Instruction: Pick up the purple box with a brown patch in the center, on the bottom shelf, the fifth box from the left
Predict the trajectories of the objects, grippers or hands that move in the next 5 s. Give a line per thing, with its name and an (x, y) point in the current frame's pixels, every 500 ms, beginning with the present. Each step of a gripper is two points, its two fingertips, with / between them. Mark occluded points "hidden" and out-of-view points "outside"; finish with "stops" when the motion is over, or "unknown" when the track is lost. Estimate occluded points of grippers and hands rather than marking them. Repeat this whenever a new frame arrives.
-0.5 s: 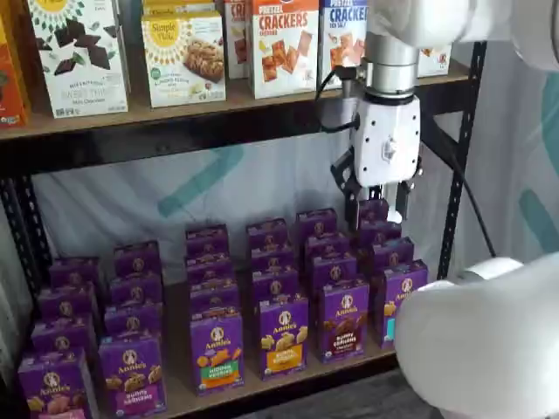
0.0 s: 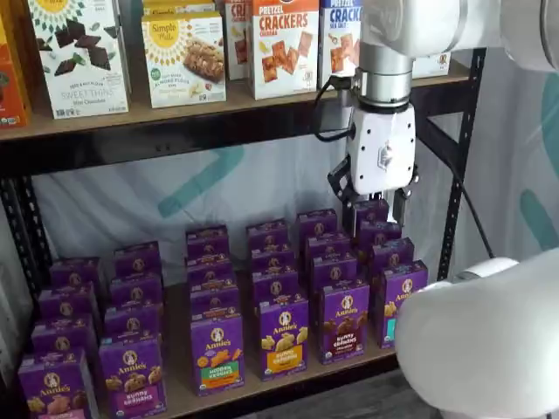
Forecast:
robot gripper: (348, 235)/(398, 230) (341, 247)/(389, 242) (334, 259)/(380, 254) (320, 271)/(364, 266) (311, 268)/(354, 265) (310, 275)/(352, 271) (308, 302)/(348, 296) (308, 323)/(347, 316) (311, 329)/(348, 322) (315, 326)/(351, 317) (319, 317)/(353, 308)

